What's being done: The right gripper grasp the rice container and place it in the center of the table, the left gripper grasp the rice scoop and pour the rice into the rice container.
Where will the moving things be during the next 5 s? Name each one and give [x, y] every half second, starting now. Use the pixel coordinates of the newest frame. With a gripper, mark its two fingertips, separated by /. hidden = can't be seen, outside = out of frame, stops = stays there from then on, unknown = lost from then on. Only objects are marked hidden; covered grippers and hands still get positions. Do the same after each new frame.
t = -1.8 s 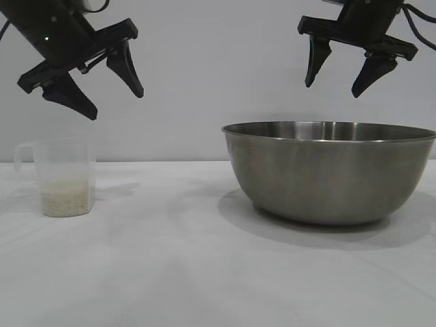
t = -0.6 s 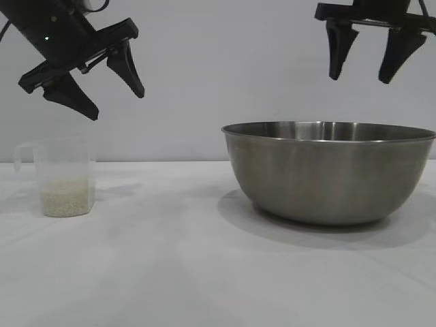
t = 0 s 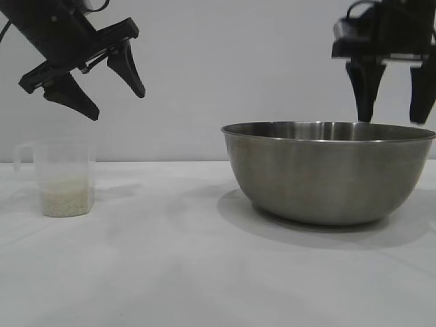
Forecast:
stainless steel bowl: [329, 172] [328, 171] [273, 167] [250, 170] [238, 172] stops
left gripper: [97, 118]/[142, 95] [97, 118]/[143, 95] [98, 118]/[144, 95] [99, 119]/[144, 95] [99, 119]/[145, 95] [99, 119]/[145, 95] [100, 118]/[145, 95] [100, 118]/[145, 95] [100, 118]/[145, 95] [99, 116]/[144, 94] [66, 53]/[106, 34]
right gripper: [364, 121]/[418, 123] [389, 166]/[403, 167] [349, 167]/[357, 170] [316, 160]/[348, 166] [293, 153]/[347, 161] outside outside outside outside outside outside

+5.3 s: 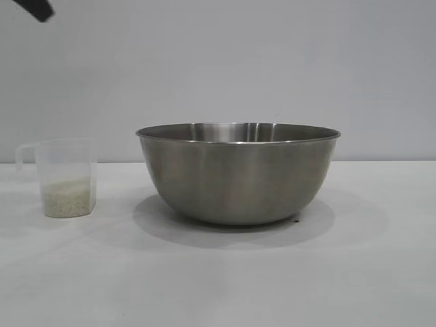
clear plastic measuring cup: [63, 177] [63, 177] [63, 177] [63, 177] [63, 177] [63, 177] [63, 177] [63, 177] [66, 177] [70, 177] [81, 177]
left gripper: [48, 18]/[85, 0] outside outside outside outside outside outside [2, 171]/[5, 158] [21, 161]/[21, 156] [40, 151]/[37, 153] [63, 151]/[61, 151]

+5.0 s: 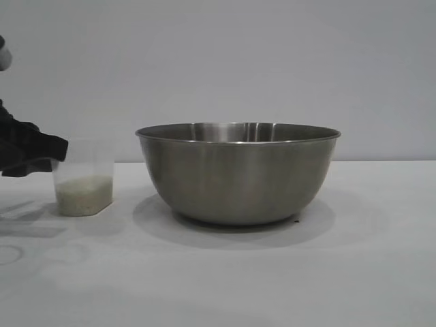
clear plastic measuring cup: [82, 177] [98, 167] [118, 105] [163, 37] [186, 31] [206, 39] [207, 48] [207, 54] [204, 53] [202, 49] [201, 36]
left gripper: [65, 151]/[63, 151] [90, 144]/[88, 143] [110, 78]/[107, 77] [150, 7]/[147, 6] [177, 0]/[175, 0] [215, 1]/[213, 0] [221, 3]/[218, 2] [224, 5]/[221, 4] [224, 3]/[221, 3] [225, 0]/[222, 0] [200, 0]/[197, 0]

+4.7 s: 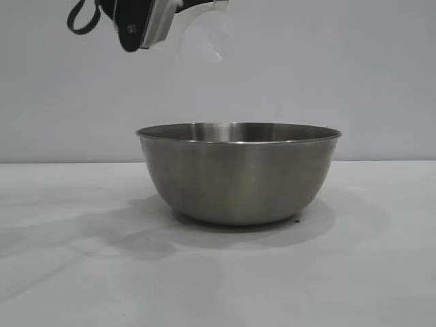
clear plastic measuring cup: [208, 48] [195, 27] [128, 52] [113, 93] [98, 133] [83, 174] stops
left gripper: [223, 0]/[221, 0] [181, 0]/[178, 0] [129, 38]/[127, 37] [115, 76]/[112, 74] [100, 113]/[97, 112] [85, 150]/[82, 150] [58, 129]/[60, 126] [30, 104]/[37, 101] [2, 80]/[14, 75] outside outside

